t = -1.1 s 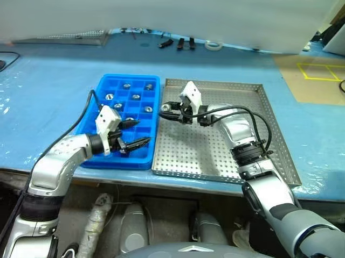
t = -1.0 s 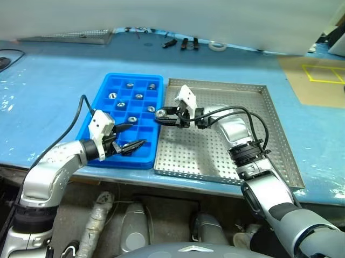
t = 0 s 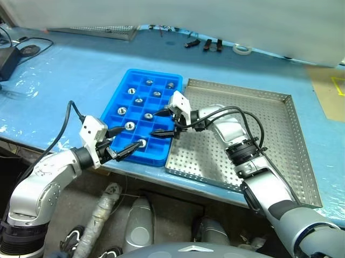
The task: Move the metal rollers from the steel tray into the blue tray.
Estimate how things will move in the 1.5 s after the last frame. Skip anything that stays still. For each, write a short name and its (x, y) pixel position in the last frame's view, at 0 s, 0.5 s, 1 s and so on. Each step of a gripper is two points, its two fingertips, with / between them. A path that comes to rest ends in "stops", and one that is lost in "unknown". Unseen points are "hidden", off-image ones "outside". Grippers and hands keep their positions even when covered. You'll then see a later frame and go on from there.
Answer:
metal roller: (160, 133) (156, 134) (147, 135) (139, 138)
left gripper: (142, 143)/(125, 128) (149, 142)/(136, 126) (169, 133)/(159, 116) (180, 133)/(172, 116)
right gripper: (150, 133)/(153, 114) (164, 123)/(170, 105) (202, 116)/(220, 105) (212, 127)/(232, 121)

